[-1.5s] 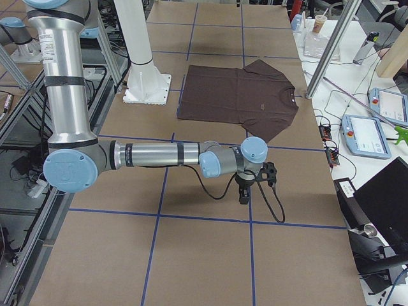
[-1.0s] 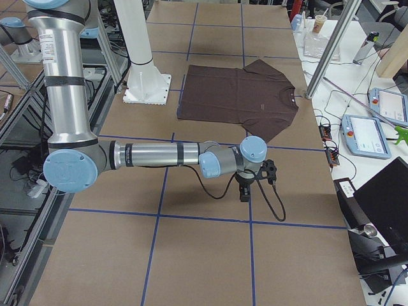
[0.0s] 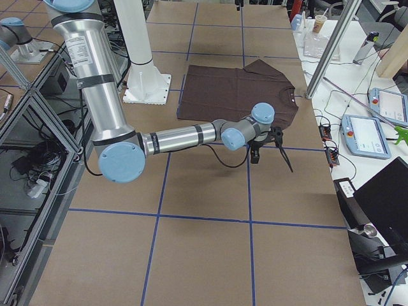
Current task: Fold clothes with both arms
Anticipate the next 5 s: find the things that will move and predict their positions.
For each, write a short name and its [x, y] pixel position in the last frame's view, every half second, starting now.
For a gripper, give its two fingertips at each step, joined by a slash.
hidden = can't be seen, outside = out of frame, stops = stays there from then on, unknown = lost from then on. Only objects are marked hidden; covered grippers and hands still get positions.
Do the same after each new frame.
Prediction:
robot's right gripper: [256, 140]/[257, 156] [267, 134]/[266, 148] [265, 136]/[263, 148] [264, 137]/[263, 146] [266, 138]/[265, 146] [265, 139]/[265, 146] [265, 142]/[265, 142] [268, 123]/[268, 124] [267, 108]/[267, 108] [266, 102]/[264, 107] [264, 91]/[260, 103]

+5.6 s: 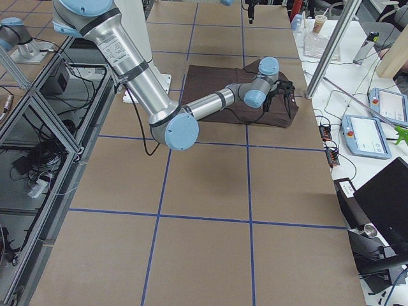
robot's left gripper: [253, 23]/[251, 27] [256, 39]/[256, 45] [255, 55]/[256, 60] [257, 58]/[257, 62] [258, 57]/[259, 61] [259, 57]/[260, 61] stops
robot's right gripper: [272, 98]/[268, 112] [279, 111]/[275, 126] [276, 118]/[272, 134] stops

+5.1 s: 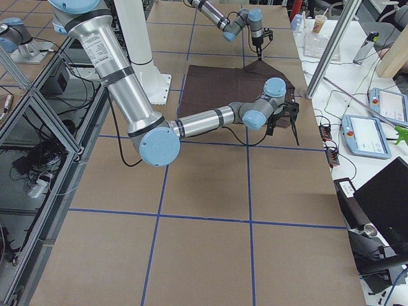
robot's left gripper: [260, 60]/[260, 61] [261, 61]/[261, 61] [261, 59]/[262, 60] [261, 58]/[261, 61] [261, 58]/[261, 61] [260, 59]/[260, 62] [260, 59]/[260, 62] [260, 61]/[260, 61] [260, 62]/[260, 62] [260, 69]/[260, 69] [259, 75]/[259, 75]

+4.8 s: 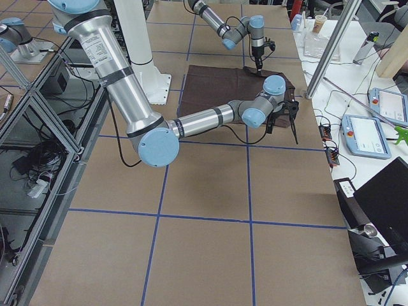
robot's left gripper: [259, 74]/[259, 74] [261, 76]/[261, 76] [265, 77]/[265, 77] [265, 77]/[266, 77] [259, 68]/[261, 71] [246, 58]/[246, 60] [241, 54]/[242, 56] stops
robot's right gripper: [274, 116]/[270, 132] [274, 117]/[270, 132] [273, 117]/[270, 133] [273, 116]/[269, 132] [261, 115]/[256, 130] [227, 110]/[220, 124] [199, 107]/[190, 117] [183, 111]/[174, 118] [180, 113]/[172, 118] [182, 114]/[174, 120] [183, 113]/[176, 118]

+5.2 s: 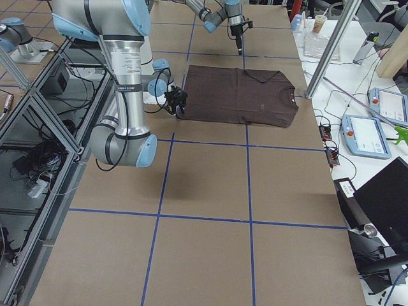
robot's left gripper: [240, 53]/[241, 56] [240, 53]/[241, 55] [227, 51]/[229, 53] [205, 54]/[207, 57] [196, 60]/[199, 65] [192, 63]/[194, 68] [191, 64]/[193, 68] [190, 65]/[192, 69] [190, 65]/[191, 69] [190, 66]/[191, 69] [190, 66]/[190, 66]
robot's right gripper: [183, 114]/[177, 118] [180, 116]/[180, 116] [180, 112]/[179, 113] [180, 111]/[180, 112] stops

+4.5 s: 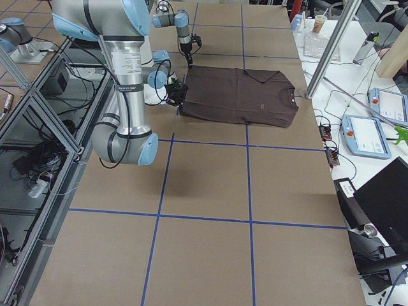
dark brown T-shirt: [238, 96] [237, 95] [235, 94] [235, 93] [235, 93] [242, 92] [249, 92] [250, 92] stops
robot's left gripper: [190, 66]/[191, 69] [190, 65]/[190, 65] [184, 61]/[184, 61] [174, 61]/[174, 61] [196, 56]/[196, 56] [231, 59]/[231, 59] [248, 56]/[248, 56] [254, 61]/[254, 61] [256, 60]/[256, 60] stops
robot's right gripper: [181, 109]/[181, 109] [181, 109]/[181, 109] [179, 109]/[179, 109] [176, 105]/[175, 105] [195, 104]/[194, 104] [226, 107]/[226, 107] [250, 111]/[250, 111] [260, 114]/[260, 114] [267, 112]/[267, 113] [270, 113]/[270, 113] [271, 114]/[270, 114]

